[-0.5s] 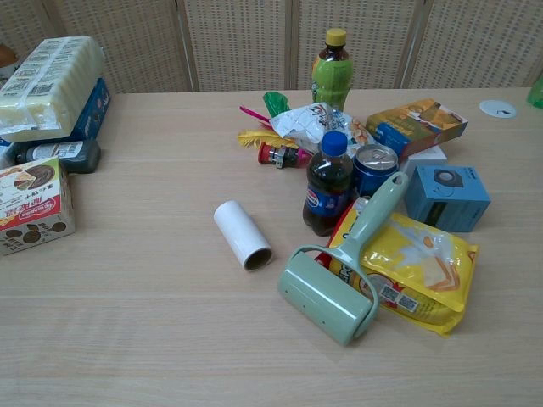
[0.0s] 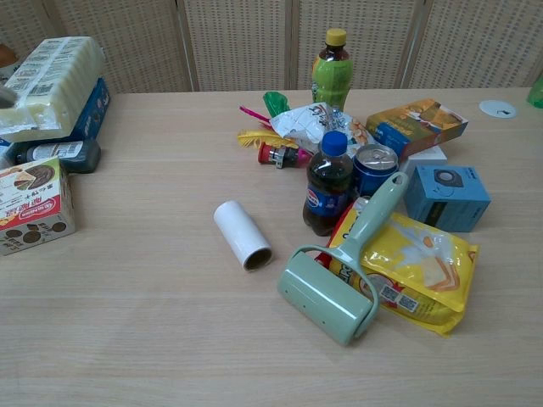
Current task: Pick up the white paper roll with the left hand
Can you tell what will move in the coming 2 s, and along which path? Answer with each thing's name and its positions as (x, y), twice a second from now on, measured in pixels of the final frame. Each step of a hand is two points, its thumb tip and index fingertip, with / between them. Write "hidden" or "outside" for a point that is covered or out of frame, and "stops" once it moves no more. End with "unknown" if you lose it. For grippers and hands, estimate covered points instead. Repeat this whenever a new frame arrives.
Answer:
white paper roll: (243, 235) (243, 235) (243, 235) (236, 230) (223, 170)
robot hand: (0, 182)/(16, 100) (103, 254)/(199, 181) (171, 268)/(257, 203) (209, 265)/(258, 222) (211, 210)/(244, 172)

